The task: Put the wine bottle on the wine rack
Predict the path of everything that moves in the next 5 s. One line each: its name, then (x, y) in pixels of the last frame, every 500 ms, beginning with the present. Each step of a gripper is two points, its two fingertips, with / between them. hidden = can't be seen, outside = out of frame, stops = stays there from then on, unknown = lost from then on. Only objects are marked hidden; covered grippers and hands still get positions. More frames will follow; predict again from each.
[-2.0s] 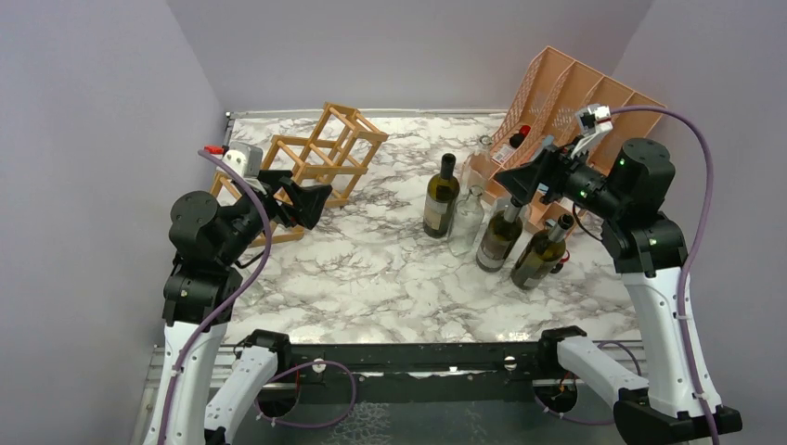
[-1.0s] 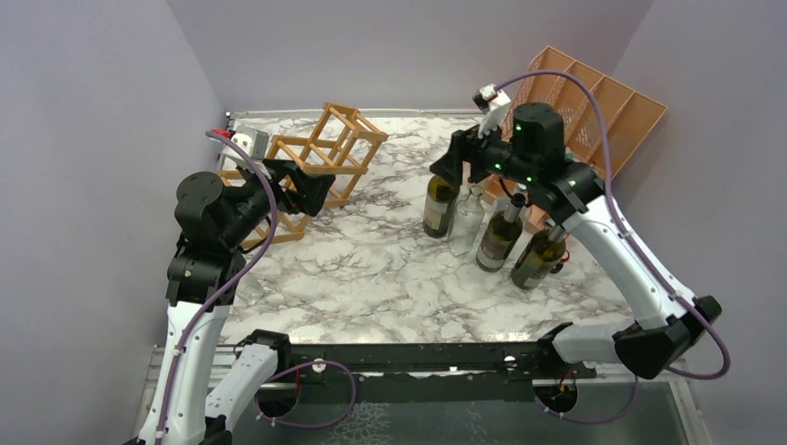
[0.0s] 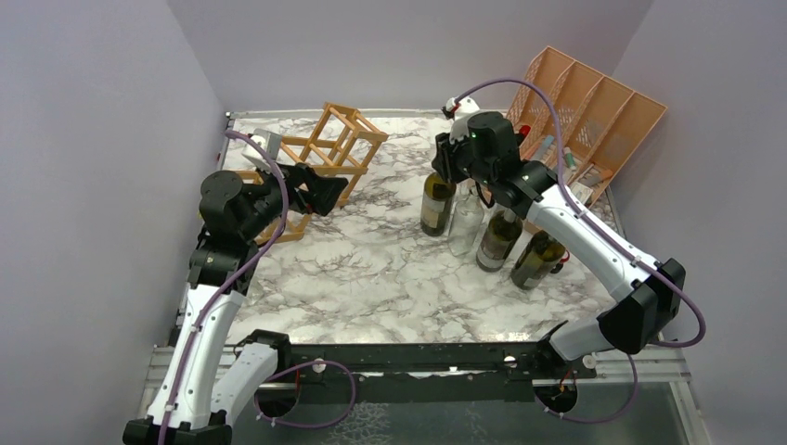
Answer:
green wine bottle with white label: (438, 198) (416, 200) (405, 205) (402, 201) (403, 196) (411, 172) (414, 142) (406, 146) (407, 151) (409, 150) (416, 142)
robot's left gripper: (314, 168)/(345, 178) (362, 189)/(388, 205) (376, 198)/(400, 222) (392, 198)/(410, 227) (400, 195)/(412, 224) (397, 156)/(410, 188) (395, 100)/(402, 130) (402, 114)/(398, 138) (412, 122)/(404, 142) (410, 122)/(402, 143) (405, 118)/(400, 144)
robot's right gripper: (434, 163)/(444, 158) (417, 164)/(426, 159) (413, 159)/(421, 155) (411, 159)/(418, 153) (418, 164)/(425, 157) (440, 177)/(462, 154) (456, 181)/(479, 158) (443, 191)/(466, 168) (436, 210)/(449, 195) (436, 206)/(443, 199) (442, 191)/(452, 186)

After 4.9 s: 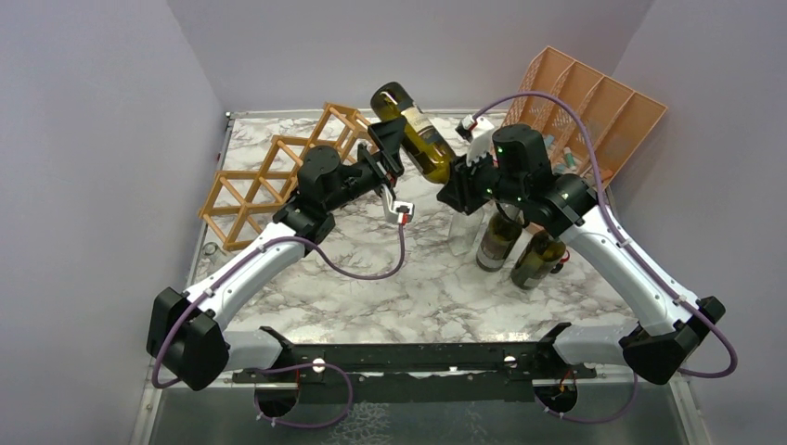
green wine bottle with white label: (417, 139) (414, 154) (393, 185) (380, 218) (374, 220) (367, 215) (355, 205) (343, 193) (336, 184) (335, 182) (343, 177)
wooden lattice wine rack: (294, 177) (294, 177) (294, 177) (294, 177) (294, 177) (294, 177) (294, 177) (294, 177) (294, 177) (296, 174) (307, 167)
robot's left gripper: (406, 119)/(400, 144) (364, 107)/(386, 143) (286, 120)/(336, 127) (299, 146)/(344, 150) (302, 150)/(346, 155) (307, 150)/(351, 157) stops
robot's right gripper: (440, 194)/(448, 189) (441, 203)/(450, 198) (421, 233)/(429, 227) (414, 261)/(420, 255) (407, 259)/(414, 254) (394, 252)/(402, 247) (380, 243)/(387, 238) (365, 231)/(372, 225) (357, 221)/(365, 216) (356, 218)/(363, 213) (357, 207)/(374, 201)

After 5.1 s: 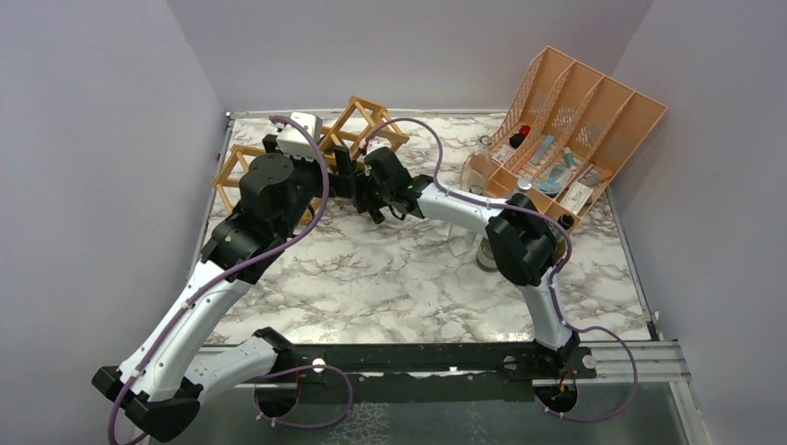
green wine bottle with brown label: (499, 236) (499, 236) (499, 236) (499, 236) (499, 236) (501, 240) (480, 249) (443, 249) (415, 218) (411, 216) (409, 212)
robot's left gripper: (309, 152)/(354, 160) (298, 132)/(346, 140) (298, 145)/(343, 157) (320, 162)/(361, 176) (326, 163)/(366, 176) (329, 163)/(368, 175) (357, 186)/(390, 203) (394, 208)/(414, 237) (404, 211)/(422, 241) (408, 205)/(424, 238) (411, 204)/(425, 232)
robot's right gripper: (354, 204)/(376, 195) (355, 179)/(380, 169) (422, 157)/(454, 149) (495, 177)/(532, 178) (507, 197)/(531, 199) (509, 199)/(521, 199) (481, 207)/(491, 203) (434, 203)/(442, 198) (411, 169)/(419, 163) stops

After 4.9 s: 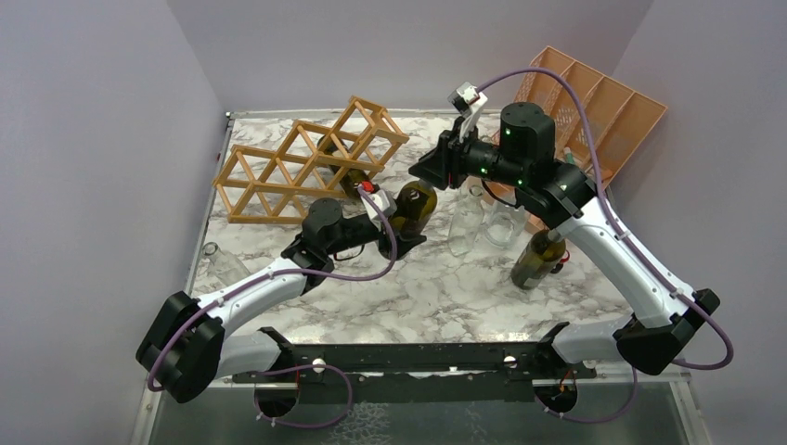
green wine bottle with brown label: (409, 214) (408, 203) (413, 177) (413, 168) (413, 170) (413, 170) (422, 164) (429, 133) (394, 155) (346, 230) (341, 242)
robot's left gripper: (411, 206)/(425, 233) (403, 191)/(417, 222) (414, 145)/(421, 176) (424, 144)/(416, 166) (427, 147)/(416, 167) (426, 147)/(415, 167) (427, 140)/(419, 169) (388, 112)/(408, 154) (292, 89)/(346, 102) (254, 130)/(306, 129) (236, 148)/(288, 146)
robot's right gripper: (410, 169)/(417, 162) (427, 180)/(444, 163) (450, 189)/(471, 173) (452, 211)/(472, 197) (441, 224)/(456, 214) (436, 222)/(444, 217) (442, 216)/(451, 212) (438, 192)/(448, 189) (412, 210)/(420, 206) (379, 273)/(385, 266) (360, 284)/(368, 280)

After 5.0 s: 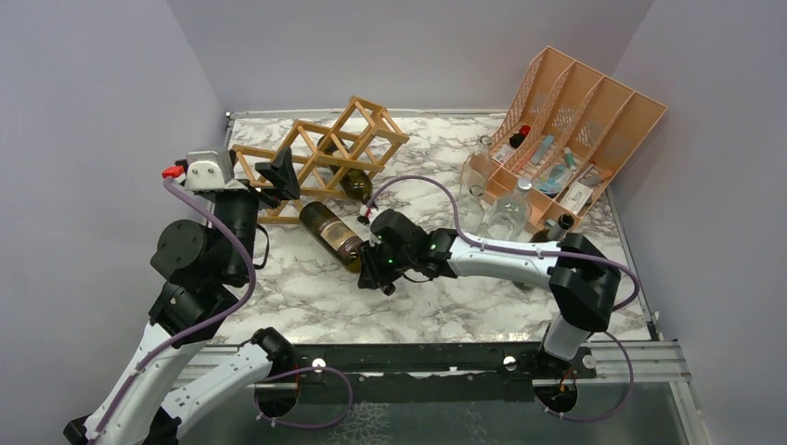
green wine bottle with brown label: (341, 242) (327, 240) (320, 231) (307, 223) (298, 216) (293, 205) (292, 199) stops
robot's left gripper: (236, 149)/(289, 146) (241, 154)/(293, 155) (244, 155)/(296, 158) (251, 155)/(303, 160) (254, 155)/(305, 161) (257, 154)/(308, 161) (259, 154)/(310, 162) (248, 145)/(301, 153) (269, 155)/(318, 165) (327, 194)/(366, 206) (345, 192)/(381, 207)
robot's right gripper: (360, 284)/(368, 280) (345, 282)/(353, 278) (335, 275)/(344, 271) (317, 263)/(326, 260) (307, 251)/(316, 249) (303, 241)/(315, 237) (294, 227)/(312, 222) (299, 219)/(324, 211) (370, 199)/(399, 188) (454, 184)/(494, 177) (458, 196)/(484, 192)

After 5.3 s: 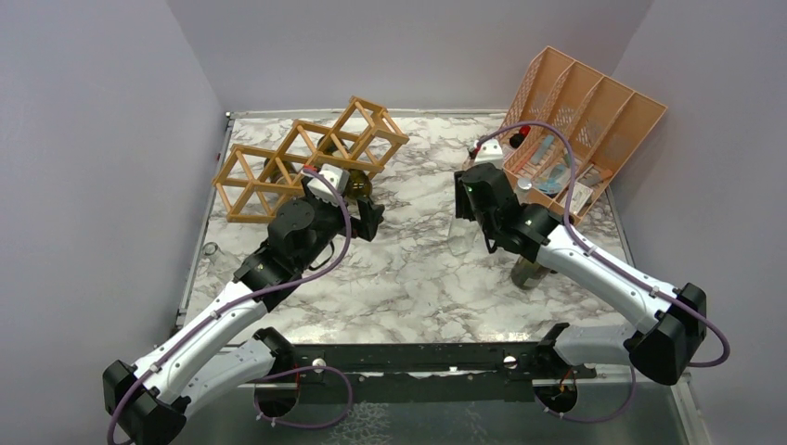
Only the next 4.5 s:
clear glass bottle: (466, 222) (463, 222) (450, 222) (433, 222) (431, 219) (428, 216) (425, 217) (422, 218) (421, 218) (430, 206)
robot's left gripper: (347, 190)/(383, 205) (356, 188)/(390, 204) (403, 203)/(429, 229) (419, 210)/(443, 240) (429, 209)/(443, 228) (426, 200)/(438, 223) (430, 206)/(432, 227) (431, 210)/(431, 229) (433, 210)/(432, 230) (431, 199)/(430, 231)
robot's right gripper: (461, 196)/(480, 193) (463, 188)/(475, 185) (450, 181)/(461, 177) (439, 188)/(448, 182) (438, 189)/(447, 183) (442, 201)/(464, 187) (442, 217)/(465, 200) (438, 241)/(459, 225) (437, 246)/(452, 234) (439, 238)/(456, 227)

